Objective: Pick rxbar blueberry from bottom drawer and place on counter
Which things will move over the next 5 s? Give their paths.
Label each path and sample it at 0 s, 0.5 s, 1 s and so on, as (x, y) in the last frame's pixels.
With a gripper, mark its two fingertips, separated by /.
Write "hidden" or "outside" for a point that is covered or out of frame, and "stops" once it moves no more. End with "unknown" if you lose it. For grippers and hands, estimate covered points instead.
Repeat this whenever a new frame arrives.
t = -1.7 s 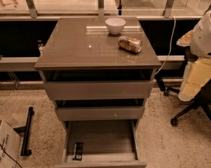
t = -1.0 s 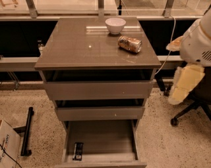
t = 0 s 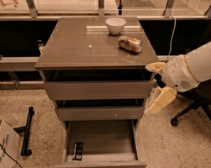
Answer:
robot gripper: (146, 67)/(147, 113) (143, 70)/(144, 115) (141, 73)/(141, 117) (132, 85)/(129, 125) (122, 96)/(117, 133) (115, 101)/(109, 136) (108, 106)/(102, 139) (105, 110)/(99, 141) (105, 114)/(99, 143) (102, 116)/(94, 144) (98, 117)/(90, 145)

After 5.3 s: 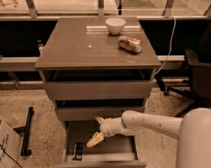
robot gripper: (96, 118)/(88, 145) (93, 121)/(84, 148) (91, 124)/(81, 150) (90, 125)/(81, 150) (87, 125)/(78, 151) (82, 128)/(73, 154) (80, 131)/(71, 156) (81, 133)/(72, 157) (82, 134)/(73, 158) (82, 137)/(74, 160) (81, 138)/(73, 159)

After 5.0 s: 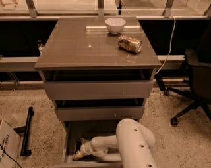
dark blue rxbar: (78, 150) (77, 147) (77, 141) (80, 140) (84, 141) (87, 140) (87, 135) (88, 117) (88, 97) (88, 79) (90, 71)
robot gripper: (81, 138)/(73, 159) (78, 140)/(73, 152) (78, 135)/(73, 147) (80, 134)/(76, 146) (84, 134)/(82, 148) (86, 132)/(85, 149) (85, 125)/(85, 144) (85, 107)/(85, 128) (85, 86)/(85, 108) (86, 69)/(85, 90) (88, 60)/(86, 81)

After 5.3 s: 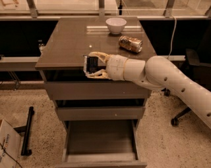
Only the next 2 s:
dark blue rxbar: (91, 65) (85, 58) (79, 51) (76, 45) (77, 43)
robot gripper: (89, 54)/(87, 75) (83, 48)/(81, 68) (76, 41)/(76, 61) (73, 35)/(72, 56) (74, 33)/(74, 52)

